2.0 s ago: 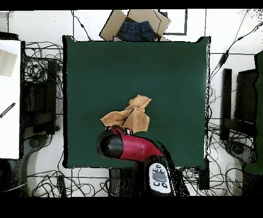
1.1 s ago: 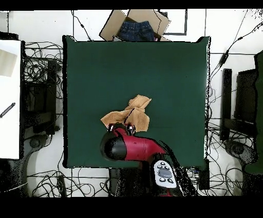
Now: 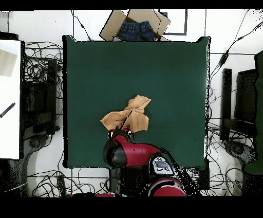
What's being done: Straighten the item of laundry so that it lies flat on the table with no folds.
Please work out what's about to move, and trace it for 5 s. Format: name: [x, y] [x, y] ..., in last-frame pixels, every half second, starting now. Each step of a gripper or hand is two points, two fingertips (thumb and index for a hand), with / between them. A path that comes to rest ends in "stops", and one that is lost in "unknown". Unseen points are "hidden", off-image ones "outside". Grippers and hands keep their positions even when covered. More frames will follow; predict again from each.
red and black robot hand: [125, 135]/[127, 127] [122, 138]/[125, 130] [119, 139]/[122, 130] [120, 138]/[123, 129] [121, 137]/[122, 129] [121, 137]/[122, 128] [124, 136]/[126, 127] [125, 136]/[128, 127] [126, 139]/[129, 130] [129, 143]/[130, 136] [127, 140]/[128, 133]
gripper: [118, 128]/[126, 127] [116, 132]/[123, 131] [112, 133]/[119, 131] [113, 132]/[120, 131] [115, 129]/[119, 128] [117, 129]/[117, 129] [121, 128]/[121, 128] [118, 129]/[125, 128] [118, 132]/[126, 131] [122, 136]/[129, 136] [121, 138]/[128, 137]

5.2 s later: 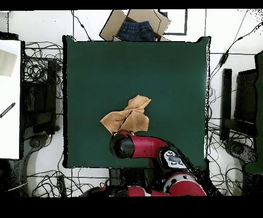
red and black robot hand: [127, 139]/[127, 132] [123, 134]/[123, 127] [121, 131]/[120, 124] [121, 130]/[120, 123] [121, 132]/[120, 124] [121, 135]/[120, 127] [120, 138]/[119, 129] [117, 140]/[115, 132] [116, 145]/[113, 136] [117, 153]/[114, 145] [116, 163]/[113, 154]
gripper: [120, 133]/[127, 133] [115, 129]/[123, 127] [112, 125]/[120, 124] [115, 122]/[115, 122] [114, 125]/[115, 125] [111, 128]/[119, 127] [110, 130]/[118, 129] [106, 136]/[114, 134] [107, 139]/[115, 137] [104, 150]/[112, 147] [101, 158]/[109, 155]

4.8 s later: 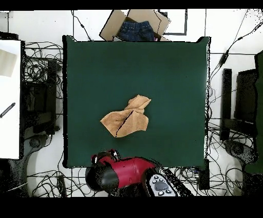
red and black robot hand: [115, 159]/[112, 150] [117, 170]/[114, 160] [117, 179]/[112, 169] [107, 183]/[100, 172] [96, 194]/[91, 182] [93, 196]/[88, 185] [95, 192]/[90, 180] [98, 194]/[95, 181] [98, 195]/[96, 182] [96, 197]/[93, 182] [90, 198]/[88, 183]
gripper: [102, 154]/[109, 151] [103, 164]/[111, 161] [103, 172]/[111, 170] [89, 173]/[98, 171] [79, 186]/[88, 183] [76, 191]/[85, 188] [78, 183]/[87, 180] [83, 182]/[93, 180] [84, 183]/[94, 181] [80, 183]/[91, 181] [78, 183]/[89, 181]

